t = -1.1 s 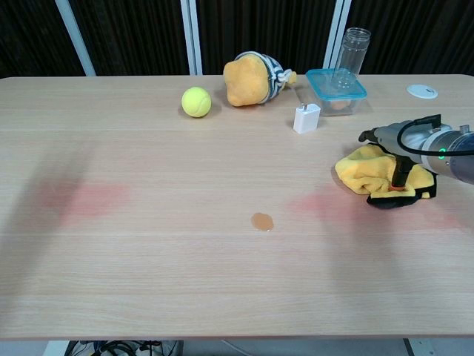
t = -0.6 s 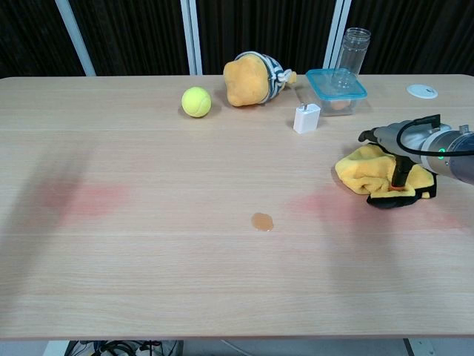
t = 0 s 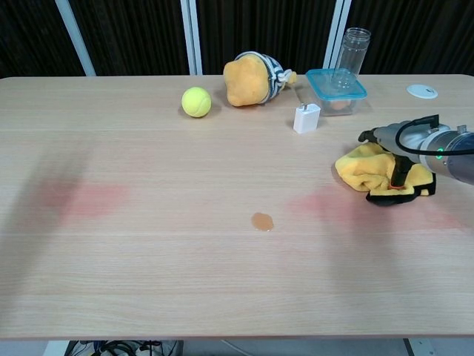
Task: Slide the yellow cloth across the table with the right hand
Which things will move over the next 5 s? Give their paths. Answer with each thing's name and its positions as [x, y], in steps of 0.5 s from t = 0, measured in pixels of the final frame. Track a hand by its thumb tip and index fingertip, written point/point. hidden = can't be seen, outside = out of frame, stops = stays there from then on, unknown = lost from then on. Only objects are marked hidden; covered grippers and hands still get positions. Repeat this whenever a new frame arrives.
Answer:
yellow cloth with black trim: [384, 174] [381, 174] [373, 178] [341, 192] [292, 210] [255, 212] [284, 203] [335, 195] [284, 212] [247, 232] [290, 206]
right robot hand: [394, 188]/[361, 140] [380, 187]/[359, 152] [360, 185]/[348, 155] [330, 198]/[317, 166] [288, 221]/[272, 186] [253, 222]/[239, 188] [280, 214]/[267, 180] [328, 205]/[316, 171] [280, 223]/[267, 188] [244, 243]/[229, 207] [284, 216]/[273, 182]

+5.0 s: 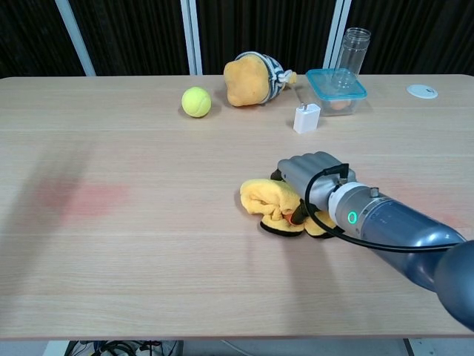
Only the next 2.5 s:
yellow cloth with black trim: [290, 206] [333, 181] [358, 170] [371, 171] [373, 175] [373, 175]
right robot hand: [284, 216]/[273, 182] [326, 191]/[317, 158] [355, 176]/[343, 131] [385, 170]/[366, 107] [406, 169]/[383, 97] outside

